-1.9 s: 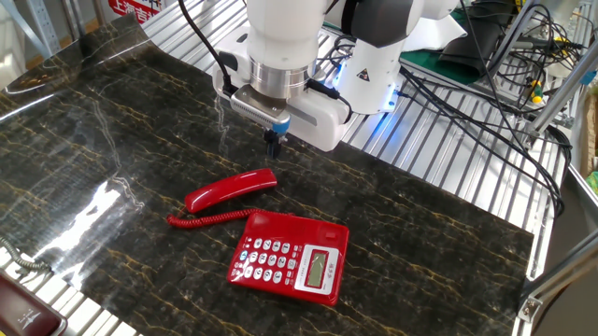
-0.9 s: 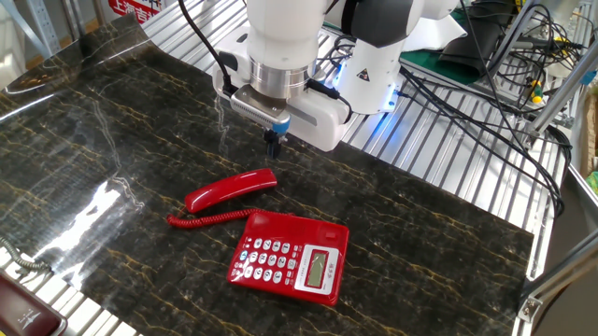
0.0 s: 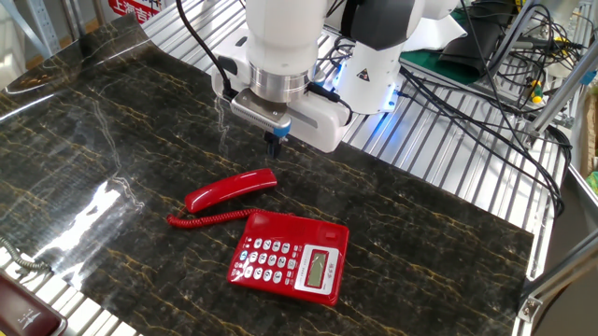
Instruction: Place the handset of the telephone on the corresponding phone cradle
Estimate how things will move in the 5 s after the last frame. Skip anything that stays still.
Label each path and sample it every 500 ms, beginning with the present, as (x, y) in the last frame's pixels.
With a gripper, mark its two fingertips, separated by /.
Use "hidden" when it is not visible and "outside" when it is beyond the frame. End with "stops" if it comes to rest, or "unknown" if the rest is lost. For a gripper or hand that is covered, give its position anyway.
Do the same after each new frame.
gripper: (273, 154)/(273, 154) (273, 155)/(273, 155) (274, 158)/(274, 158) (274, 162)/(274, 162) (271, 167)/(271, 167) (266, 175)/(266, 175) (262, 178)/(262, 178) (256, 181)/(256, 181) stops

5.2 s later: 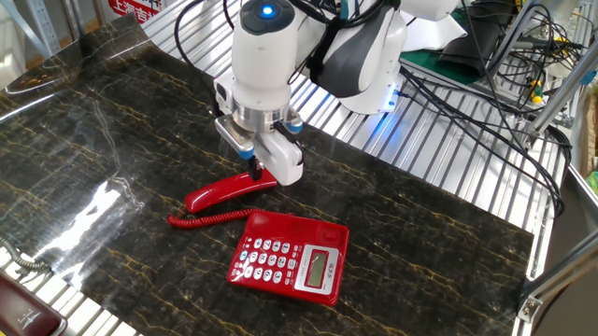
gripper: (255, 176)/(255, 176) (253, 160)/(253, 160) (253, 153)/(253, 153) (250, 156)/(250, 156) (248, 157)/(248, 157) (249, 156)/(249, 156) (250, 157)/(250, 157) (247, 161)/(247, 161) (242, 173)/(242, 173) (239, 181)/(239, 181) (240, 180)/(240, 180)

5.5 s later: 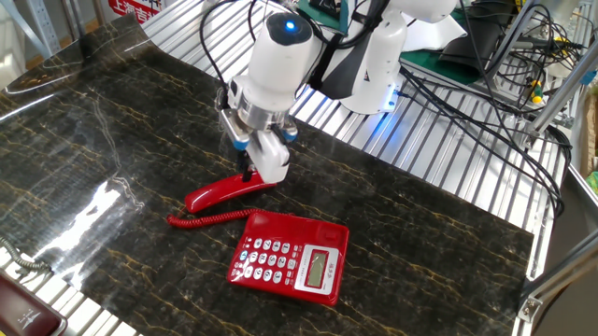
gripper: (240, 180)/(240, 180) (240, 180)/(240, 180) (238, 168)/(249, 184) (238, 159)/(255, 187) (238, 161)/(256, 189) (237, 171)/(253, 198) stops

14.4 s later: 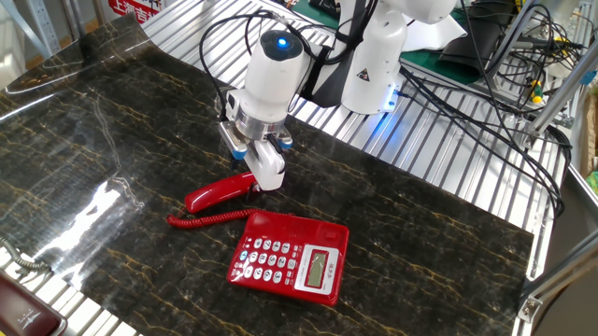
gripper: (235, 172)/(251, 200) (235, 172)/(251, 200) (235, 172)/(251, 200) (235, 172)/(251, 200) (235, 172)/(251, 200) (235, 172)/(251, 200) (235, 172)/(251, 200) (235, 173)/(251, 200) (237, 182)/(257, 208) stops

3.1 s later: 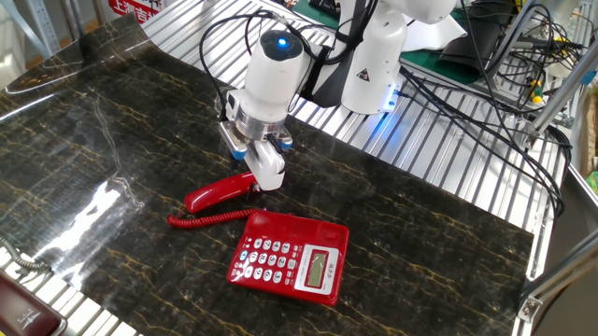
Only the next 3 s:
red telephone handset: (231, 189) (231, 192) (232, 194) (233, 196) (233, 198) stops
gripper: (235, 172)/(251, 200) (236, 175)/(253, 202) (237, 182)/(257, 208) (235, 184)/(257, 211) (235, 184)/(257, 211) (235, 184)/(257, 211) (242, 195)/(255, 210)

